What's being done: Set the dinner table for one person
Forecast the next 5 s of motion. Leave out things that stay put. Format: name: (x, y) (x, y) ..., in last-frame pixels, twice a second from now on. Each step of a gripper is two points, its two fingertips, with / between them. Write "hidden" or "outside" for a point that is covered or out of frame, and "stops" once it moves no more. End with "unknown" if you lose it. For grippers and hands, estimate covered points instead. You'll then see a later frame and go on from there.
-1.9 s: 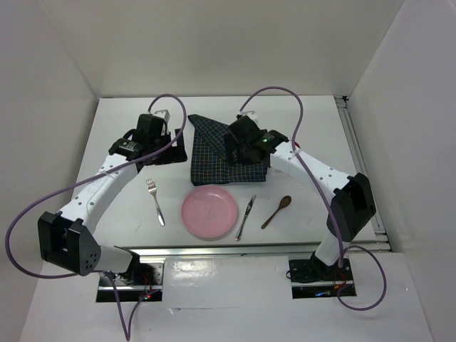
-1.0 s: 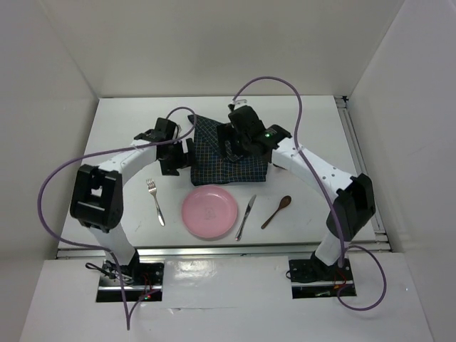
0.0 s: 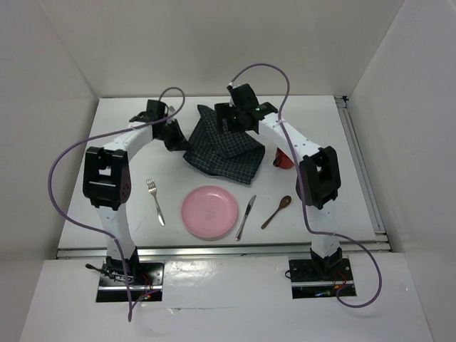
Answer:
dark plaid cloth placemat: (223, 147) (205, 147) (200, 149) (197, 150) (197, 145) (189, 104) (196, 133) (208, 152) (208, 152) (214, 151) (217, 153)
robot's left gripper: (191, 149)/(191, 149) (185, 135)/(185, 135) (169, 151)/(169, 151) (171, 150)/(171, 150) (165, 142)/(165, 142) (151, 93)/(151, 93) (150, 81)/(152, 79) (152, 122)/(165, 111) (171, 159)/(171, 159) (176, 155)/(176, 155) (178, 154)/(178, 154)
robot's right gripper: (217, 131)/(238, 129) (200, 135)/(219, 130) (184, 148)/(201, 142) (192, 150)/(195, 149) (200, 138)/(200, 138) (228, 96)/(228, 96) (243, 126)/(243, 126) (237, 139)/(252, 141) (232, 139)/(232, 139) (245, 157)/(245, 157) (249, 161)/(249, 161)

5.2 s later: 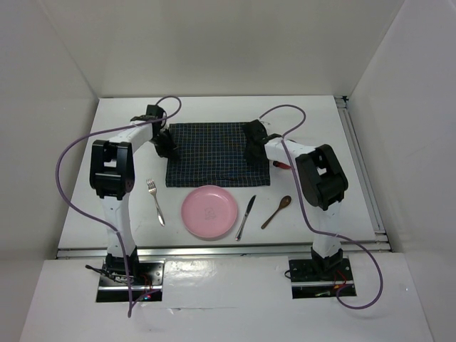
red mug: (287, 154) (287, 154) (287, 154) (287, 154) (282, 152) (268, 140) (254, 120) (255, 128) stops
pink plate: (209, 212) (209, 212) (209, 212) (209, 212) (209, 212) (209, 212) (209, 212) (209, 212) (210, 212) (212, 215) (209, 162)
robot's left gripper: (177, 159)/(177, 159) (176, 159)/(176, 159) (160, 141)/(168, 138) (171, 186)/(179, 185) (173, 180)/(179, 179) (177, 181)/(184, 180) (177, 182)/(186, 181) (173, 189)/(185, 188) (174, 214)/(194, 211) (186, 217)/(186, 217) (181, 161)/(181, 161)
robot's right gripper: (250, 161)/(250, 161) (251, 161)/(252, 162) (260, 124)/(279, 129) (296, 145)/(314, 155) (297, 154)/(301, 156) (277, 132)/(278, 132) (264, 120)/(265, 120) (265, 126)/(266, 126) (259, 118)/(281, 123) (271, 107)/(295, 114) (287, 117)/(311, 126)

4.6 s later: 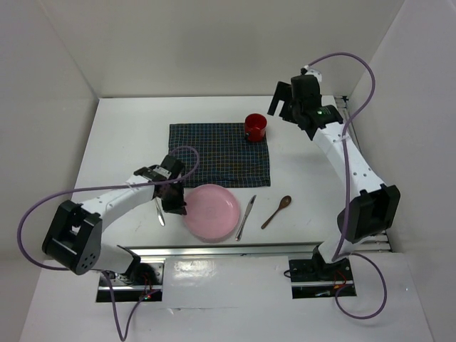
pink plate: (212, 212) (209, 149) (218, 145) stops
silver fork: (156, 202) (156, 202) (156, 202) (156, 202) (156, 202) (154, 202) (163, 163) (181, 156) (185, 156) stops
brown wooden spoon: (277, 211) (277, 211) (277, 211) (277, 211) (277, 211) (277, 211) (277, 211) (277, 211) (277, 211) (277, 211) (273, 191)
robot's left gripper: (184, 212)/(184, 212) (183, 155)/(183, 155) (195, 154)/(195, 154) (184, 156)/(201, 148) (148, 205)/(165, 193) (150, 208)/(157, 203) (161, 163)/(161, 163) (184, 155)/(184, 155) (180, 157)/(187, 158) (172, 143)/(181, 142) (173, 149)/(182, 147)
robot's right gripper: (272, 108)/(296, 115) (288, 121)/(312, 130) (292, 127)/(316, 137) (291, 130)/(315, 139) (287, 136)/(310, 146) (286, 136)/(309, 146) (283, 141)/(305, 149) (280, 151)/(303, 159) (273, 170)/(296, 177) (272, 200)/(290, 210) (274, 213)/(274, 213)

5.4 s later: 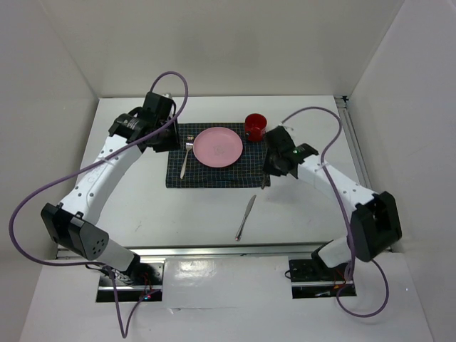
brown wooden spoon: (268, 170) (254, 164) (248, 164) stops
silver table knife: (246, 217) (246, 217) (246, 217) (246, 217) (246, 217) (243, 217) (245, 217) (254, 217) (254, 217) (252, 216) (252, 203)
robot's left gripper: (172, 148)/(181, 146) (165, 148)/(174, 146) (163, 148)/(172, 146) (166, 149)/(175, 147) (167, 152)/(175, 150) stops
robot's right gripper: (266, 172)/(266, 172) (252, 166)/(252, 166) (244, 167)/(251, 167) (246, 162)/(262, 163) (233, 211)/(253, 211) (235, 222)/(245, 223) (245, 223)/(245, 223) (257, 195)/(257, 195) (253, 215)/(266, 217) (245, 224)/(254, 224) (252, 223)/(252, 223)

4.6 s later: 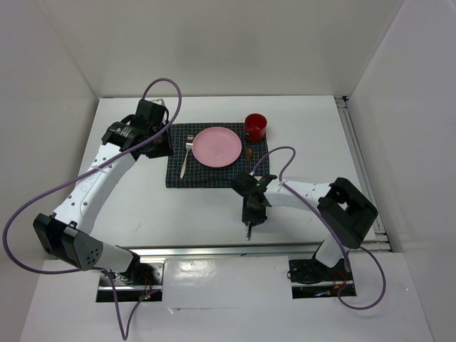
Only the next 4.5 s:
silver table knife: (252, 216) (253, 198) (255, 187) (258, 189) (258, 190) (258, 190) (260, 183) (262, 164) stops
robot's right gripper: (247, 223)/(253, 224) (256, 221)/(256, 221) (260, 188)/(260, 188) (254, 182)/(264, 182) (253, 191)/(262, 191) (257, 191)/(261, 190) (261, 189)/(263, 189) (264, 160)/(266, 160) (260, 162)/(262, 162) (256, 146)/(279, 148)

